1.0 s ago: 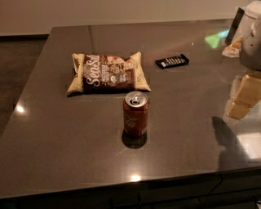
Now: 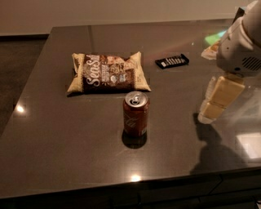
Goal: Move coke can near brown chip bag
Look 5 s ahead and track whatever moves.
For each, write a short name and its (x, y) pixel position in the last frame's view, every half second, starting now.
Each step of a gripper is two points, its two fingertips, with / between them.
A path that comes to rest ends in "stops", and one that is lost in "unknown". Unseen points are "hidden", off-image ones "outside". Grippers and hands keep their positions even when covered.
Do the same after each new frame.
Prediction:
red coke can: (136, 114) (136, 114) (136, 114) (136, 114) (135, 114) (135, 113) (136, 109) (137, 97) (136, 87) (134, 83) (132, 83)
robot gripper with tan fingers: (203, 120)/(203, 55) (175, 123)/(181, 63) (156, 127)/(166, 72) (143, 129)/(153, 79) (136, 126)/(144, 87) (130, 122)/(134, 95) (128, 117)/(133, 93) (128, 102)/(134, 81) (127, 89)/(133, 71) (125, 86)/(131, 68) (123, 85)/(128, 69)

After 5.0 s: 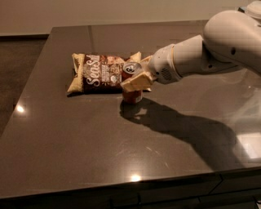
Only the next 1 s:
robot gripper with tan fingers: (123, 85)/(128, 69) (122, 92)/(133, 64) (121, 100)/(138, 58)

